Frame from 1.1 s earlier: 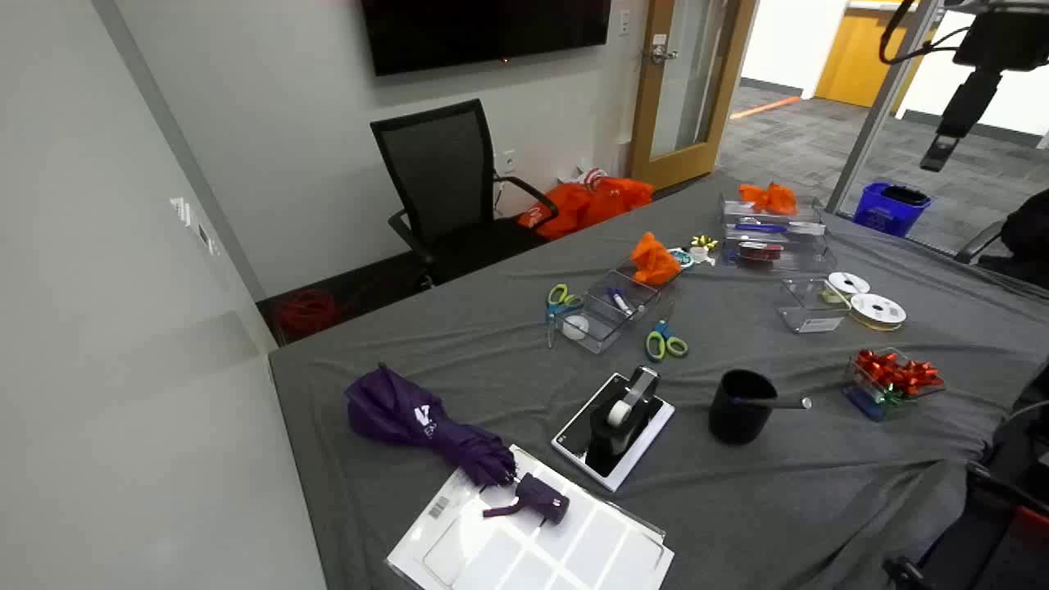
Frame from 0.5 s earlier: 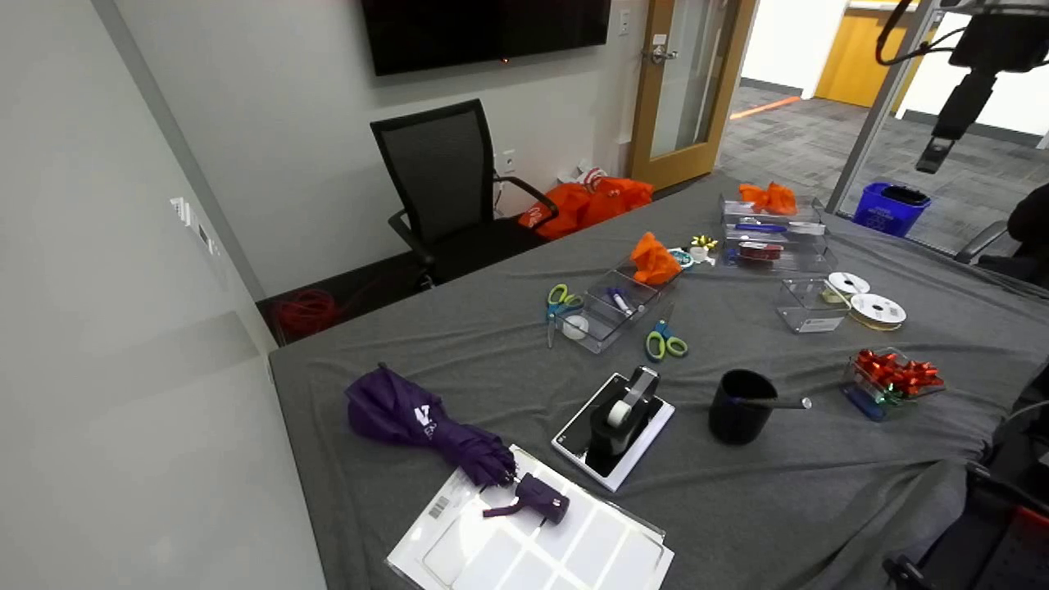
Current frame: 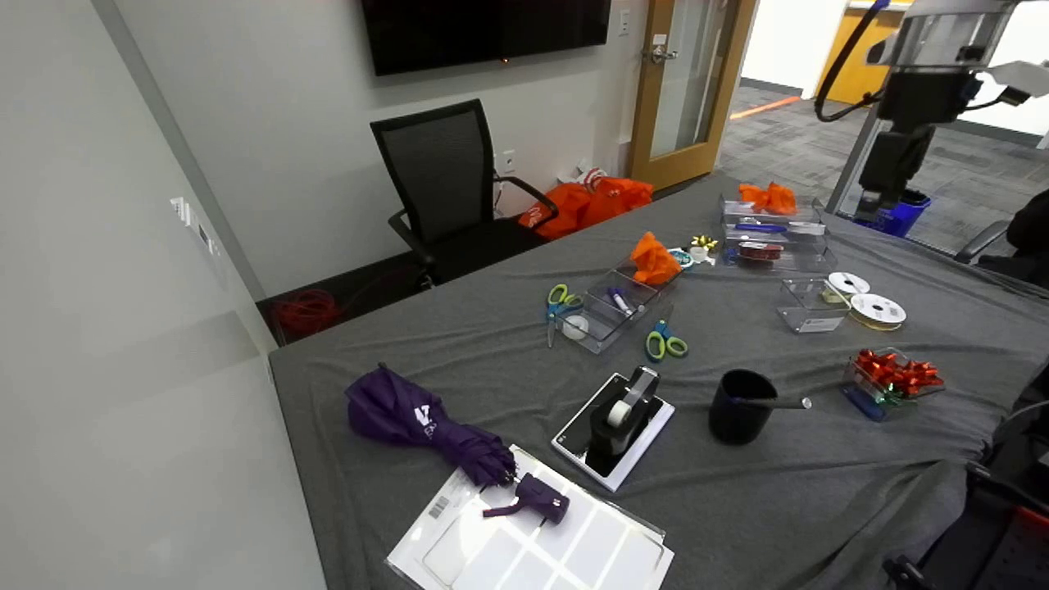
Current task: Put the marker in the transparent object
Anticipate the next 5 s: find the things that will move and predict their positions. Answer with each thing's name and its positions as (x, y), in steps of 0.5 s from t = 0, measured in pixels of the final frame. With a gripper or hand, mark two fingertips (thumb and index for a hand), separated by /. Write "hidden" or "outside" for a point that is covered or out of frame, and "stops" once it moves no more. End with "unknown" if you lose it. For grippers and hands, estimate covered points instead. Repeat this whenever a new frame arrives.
gripper: (885, 204)/(866, 217) (845, 258)/(817, 275) (825, 303)/(797, 325) (811, 332)/(782, 357) (811, 335)/(782, 361) (808, 359)/(780, 387) (791, 372)/(763, 399) (786, 383)/(757, 411) (781, 395)/(762, 412) (776, 401)/(770, 406) (782, 400)/(777, 405)

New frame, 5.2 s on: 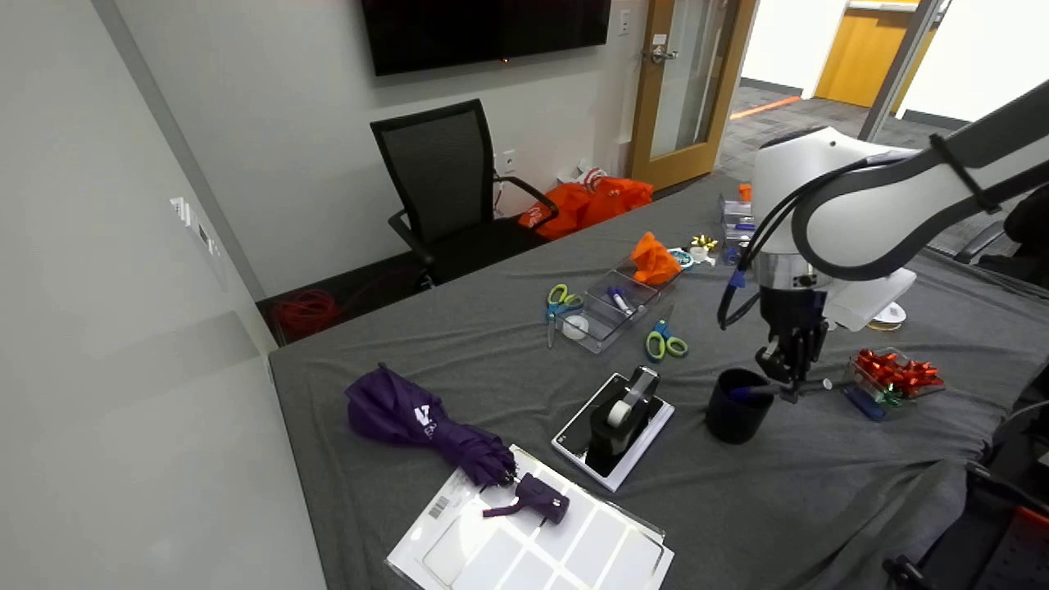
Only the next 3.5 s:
grey marker with blue cap: (780, 388) (784, 337) (742, 300) (691, 274) (657, 277) (630, 282) (618, 295) (610, 306)
roll of tape: hidden hidden hidden (973, 176) (946, 195) (928, 209) (938, 203) (954, 192)
human hand: outside (1041, 129)/(1036, 146) (998, 147)/(1001, 166) (950, 168)/(960, 189) (924, 187)/(934, 206) (906, 201)/(916, 219) (917, 195)/(928, 213) (936, 184)/(947, 202)
gripper: (793, 392)/(787, 397) (806, 343)/(799, 348) (760, 283)/(752, 285) (696, 280)/(687, 281) (659, 278)/(651, 278) (640, 290)/(632, 290) (635, 295)/(625, 295) (645, 289)/(613, 292)

